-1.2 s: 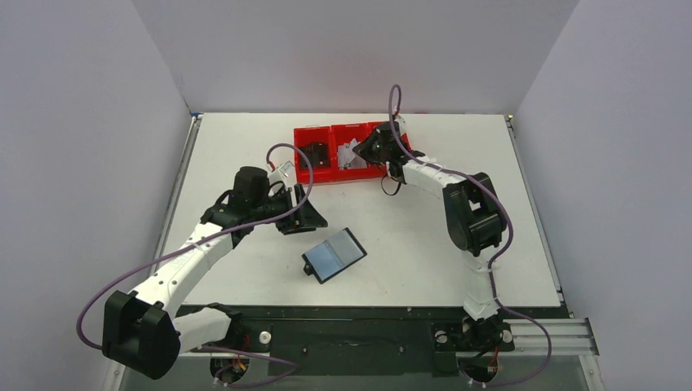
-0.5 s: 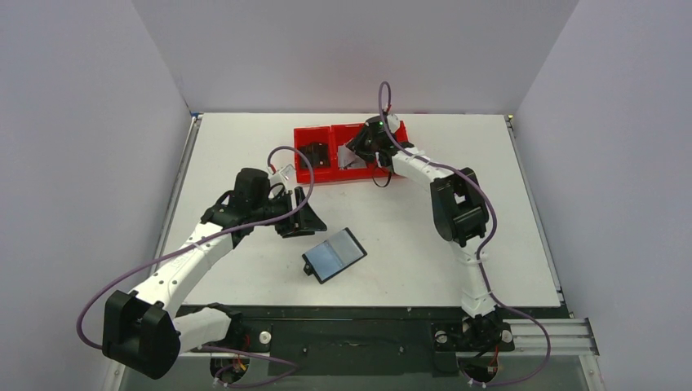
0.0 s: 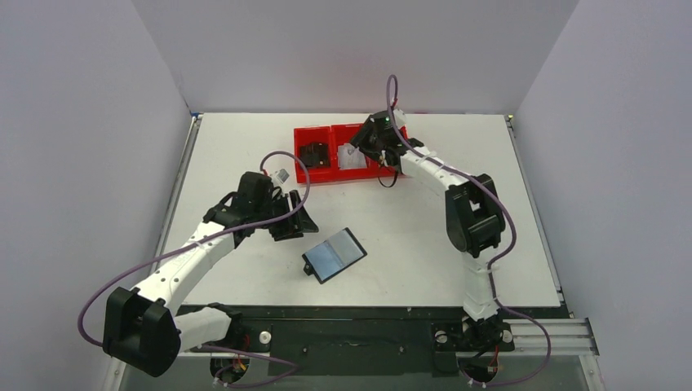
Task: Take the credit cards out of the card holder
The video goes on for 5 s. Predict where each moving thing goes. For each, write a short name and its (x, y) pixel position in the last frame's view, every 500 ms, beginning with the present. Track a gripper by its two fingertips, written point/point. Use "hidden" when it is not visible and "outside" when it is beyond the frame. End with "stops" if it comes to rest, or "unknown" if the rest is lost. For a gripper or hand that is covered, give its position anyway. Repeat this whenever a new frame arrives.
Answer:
robot's left gripper: (305, 233)/(317, 229) (298, 262)/(312, 257) (304, 263)/(312, 260) (305, 263)/(305, 263) (310, 249)/(310, 249) (316, 244)/(316, 244) (317, 244)/(317, 244) (319, 243)/(319, 243) (321, 243)/(321, 243) (317, 248)/(317, 248) (313, 251)/(313, 251)
robot's right gripper: (350, 141)/(357, 147) (362, 174)/(370, 180) (363, 213)/(371, 217) (357, 226)/(367, 229) (363, 240)/(373, 243) (359, 237)/(372, 243) (356, 233)/(367, 240) (350, 224)/(360, 232) (337, 231)/(345, 239) (329, 232)/(338, 241) (328, 237)/(334, 243)

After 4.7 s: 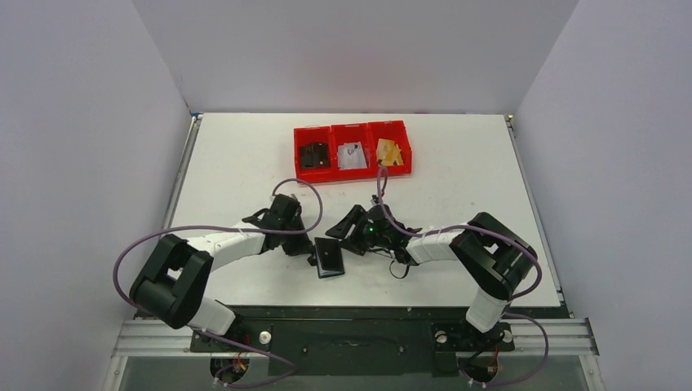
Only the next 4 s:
robot's left gripper: (314, 250)/(314, 250) (313, 251)/(313, 251) (314, 251)/(314, 251) (316, 244)/(316, 244) (306, 242)/(307, 242) (320, 250)/(323, 249) (323, 247)/(326, 246) (327, 221)/(331, 220) (315, 208)/(328, 207)
robot's right gripper: (328, 234)/(336, 243) (334, 245)/(335, 246) (329, 252)/(329, 253) (326, 254)/(326, 254) (324, 251)/(324, 251) (324, 250)/(324, 250) (332, 248)/(332, 248) (338, 232)/(345, 234) (357, 205)/(374, 211)

